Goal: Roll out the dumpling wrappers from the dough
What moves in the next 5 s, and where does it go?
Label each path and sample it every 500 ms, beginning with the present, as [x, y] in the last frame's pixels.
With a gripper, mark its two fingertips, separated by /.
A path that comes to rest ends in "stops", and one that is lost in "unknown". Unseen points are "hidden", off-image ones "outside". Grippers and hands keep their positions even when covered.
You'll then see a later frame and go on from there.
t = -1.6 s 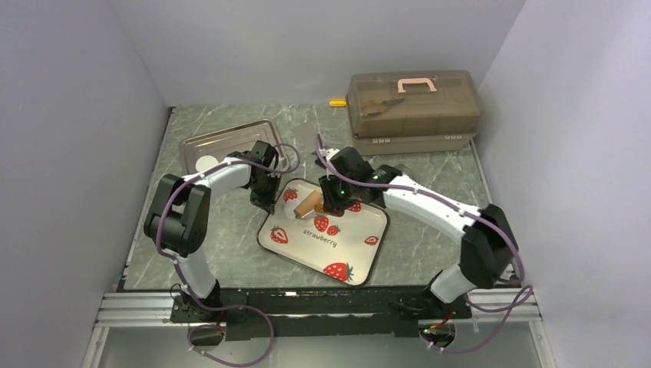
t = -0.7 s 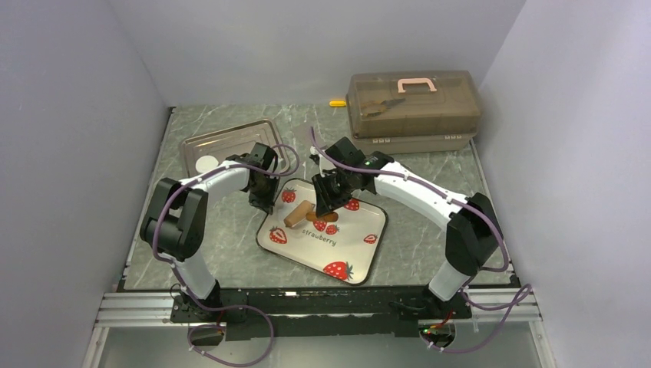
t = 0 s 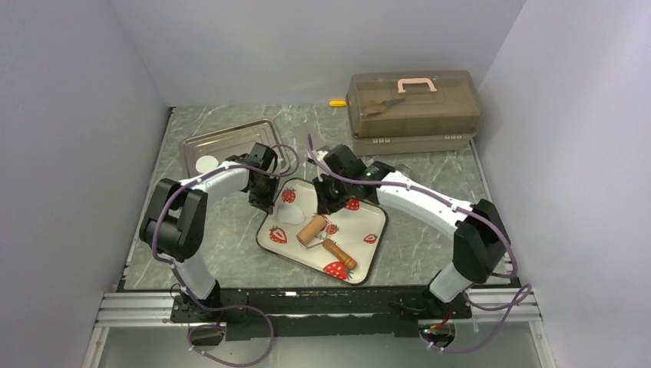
wooden dough roller: [327, 243] [328, 247] [329, 243] [328, 228] [328, 212] [320, 202] [316, 203] [305, 207] [307, 203] [308, 198] [308, 193]
robot's left gripper: [271, 212]/[271, 212] [271, 212]/[271, 212] [272, 211]/[273, 211] [280, 185]/[289, 193] [317, 174]/[308, 208] [333, 189]/[318, 219] [326, 200]/[321, 211] [325, 205]/[324, 213] [326, 198]/[326, 206] [328, 191]/[328, 200] [326, 184]/[328, 192]
robot's right gripper: [318, 212]/[319, 212] [331, 263]/[351, 242] [343, 258]/[348, 254] [336, 238]/[341, 237] [325, 224]/[330, 226] [319, 213]/[323, 216] [317, 210]/[321, 213] [339, 215]/[351, 196] [316, 204]/[331, 191] [331, 181]/[346, 178] [322, 166]/[338, 169]

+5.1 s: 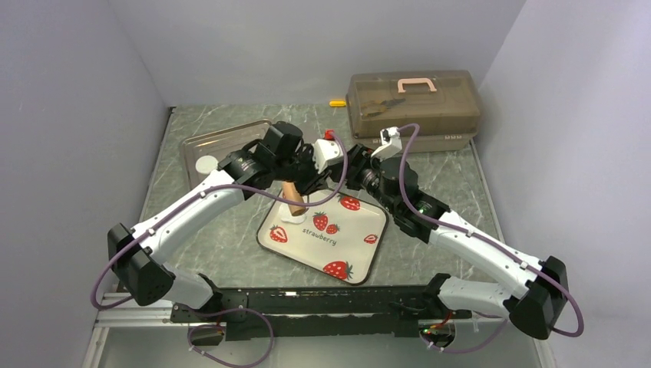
wooden dough roller: [309, 189] [314, 181] [324, 191] [310, 197] [295, 202] [298, 203] [292, 199] [299, 198] [321, 197] [325, 193] [304, 196]
robot's left gripper: [326, 180]/[329, 187] [329, 169]/[335, 180] [281, 155]/[293, 168] [255, 217]/[273, 221] [266, 221]/[270, 222] [274, 222]/[274, 222] stops
robot's right gripper: [322, 161]/[337, 165] [326, 149]/[332, 151] [325, 161]/[332, 159] [293, 166]/[299, 163] [293, 174]/[299, 172] [300, 179]/[306, 178] [293, 170]/[299, 170] [296, 166]/[303, 164] [319, 180]/[326, 177] [324, 169]/[332, 166] [298, 181]/[305, 178]

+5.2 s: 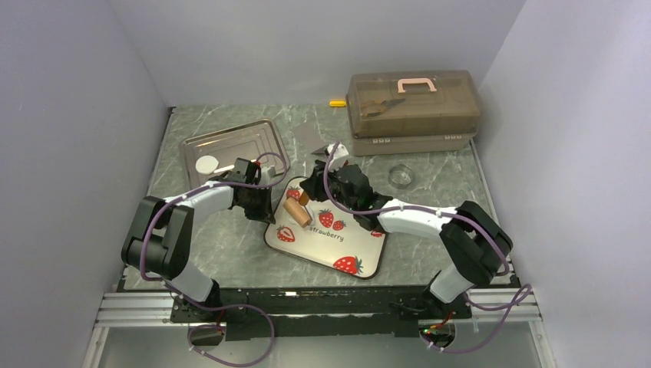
wooden dough roller: [302, 203] [299, 206] [297, 208] [296, 206] [307, 202] [333, 202] [336, 203] [330, 204] [329, 204] [332, 203] [324, 208]
white dough piece: [301, 215] [300, 215] [299, 216] [299, 216] [305, 216] [321, 219] stops
robot's right gripper: [301, 185]/[308, 182] [295, 186]/[302, 184] [290, 186]/[297, 183] [293, 182]/[301, 180] [319, 182]/[326, 183] [344, 179]/[352, 180] [338, 180]/[347, 178] [317, 188]/[324, 184] [314, 192]/[322, 187] [323, 187]/[330, 184] [312, 195]/[320, 190]

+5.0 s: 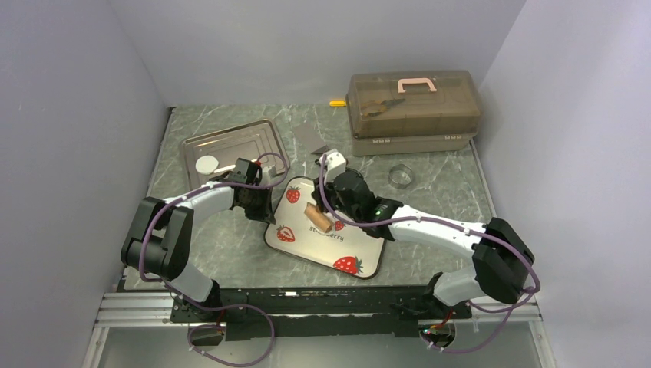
wooden dough roller: [323, 208] [327, 206] [320, 213] [312, 224] [332, 205] [331, 204] [319, 217] [321, 217] [322, 217] [320, 213] [317, 196]
robot's right gripper: [313, 194]/[320, 190] [320, 189]/[328, 185] [300, 205]/[308, 200] [304, 204]/[311, 199] [327, 186]/[334, 182] [326, 184]/[333, 180] [314, 201]/[321, 197] [319, 186]/[326, 182] [325, 188]/[332, 185] [320, 197]/[327, 194] [320, 166]/[326, 164]

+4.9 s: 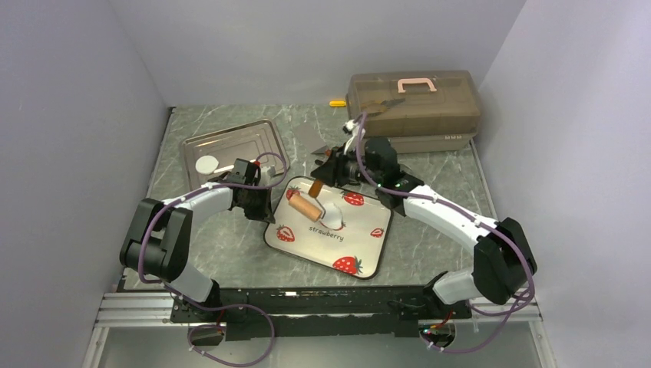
wooden dough roller: [311, 197] [333, 194] [354, 197] [354, 200] [348, 201] [339, 195] [328, 201] [315, 212] [320, 205] [311, 217] [321, 199]
robot's right gripper: [312, 173]/[317, 170] [334, 173]/[342, 171] [354, 176]/[362, 175] [329, 180]/[338, 177] [340, 184]/[348, 182] [357, 187]/[366, 185] [325, 184]/[332, 180] [315, 205]/[322, 202] [318, 152]/[325, 148] [308, 197]/[315, 194] [304, 164]/[311, 162]

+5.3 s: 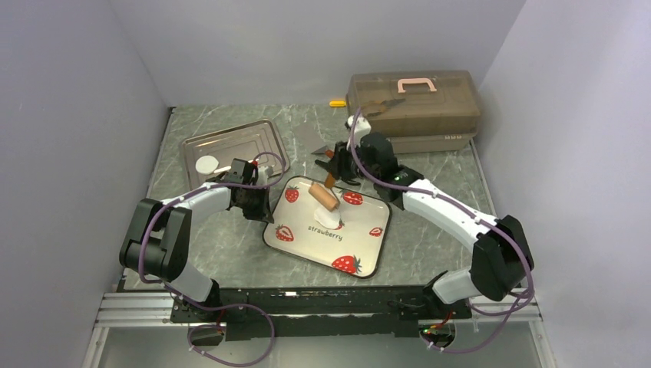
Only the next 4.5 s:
wooden dough roller: [328, 188] [320, 212] [312, 191] [329, 190] [350, 198] [351, 195] [362, 199] [355, 198] [324, 201] [312, 203]
robot's right gripper: [325, 167]/[333, 164] [317, 198]/[324, 197] [299, 173]/[305, 170] [328, 180]/[336, 178] [355, 177]/[363, 176] [336, 172]/[344, 170] [348, 183]/[356, 183] [363, 179]/[372, 178] [325, 182]/[333, 179] [306, 192]/[313, 189]

